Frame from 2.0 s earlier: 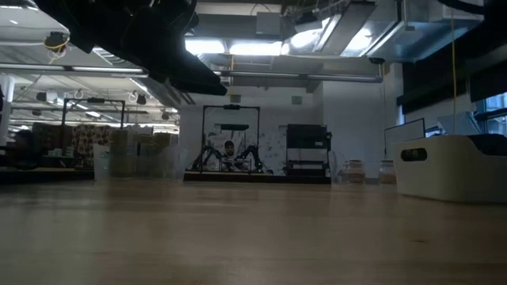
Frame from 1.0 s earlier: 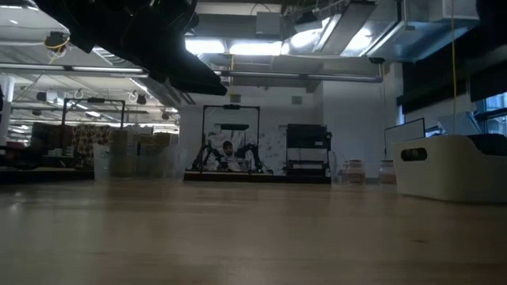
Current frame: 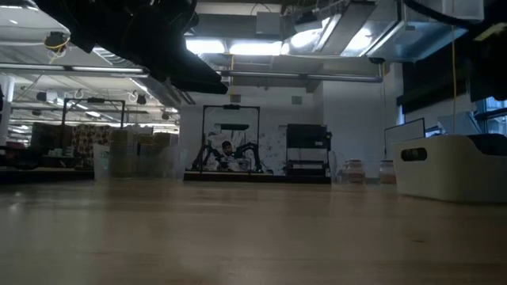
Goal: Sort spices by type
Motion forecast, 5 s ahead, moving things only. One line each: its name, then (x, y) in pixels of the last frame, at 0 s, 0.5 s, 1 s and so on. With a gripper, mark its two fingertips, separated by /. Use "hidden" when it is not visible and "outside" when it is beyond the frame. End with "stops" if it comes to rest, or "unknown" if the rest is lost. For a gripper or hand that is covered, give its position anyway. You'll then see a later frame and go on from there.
small clear spice jar: hidden hidden hidden (384, 117) (364, 131) (369, 151) (372, 171) stops
left gripper: (227, 90)/(221, 77) (227, 90)/(221, 77) (227, 89)/(221, 76) (228, 87)/(222, 74) (221, 100)/(216, 91) (219, 106)/(218, 103) (219, 108)/(220, 105) (219, 108)/(220, 105) (218, 98)/(216, 92) (192, 89)/(191, 84) (163, 69)/(157, 73)
right gripper: outside outside outside (379, 123)/(389, 119) (359, 138)/(369, 133) (363, 155)/(377, 151) (367, 167)/(385, 165) (366, 170)/(387, 169) (356, 136)/(374, 134) (325, 106)/(331, 107) (322, 92)/(325, 95)

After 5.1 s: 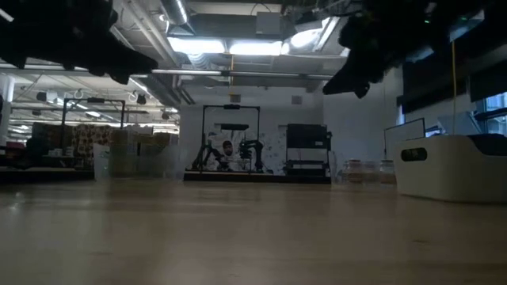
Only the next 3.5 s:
left gripper: (157, 65)/(151, 70) (151, 69)/(146, 72) (145, 73)/(142, 73) (138, 74)/(136, 73) (134, 72)/(132, 70) stops
right gripper: (323, 90)/(326, 93) (346, 86)/(348, 89) (369, 81)/(371, 85) (386, 82)/(388, 86) (392, 84)/(394, 88) stops

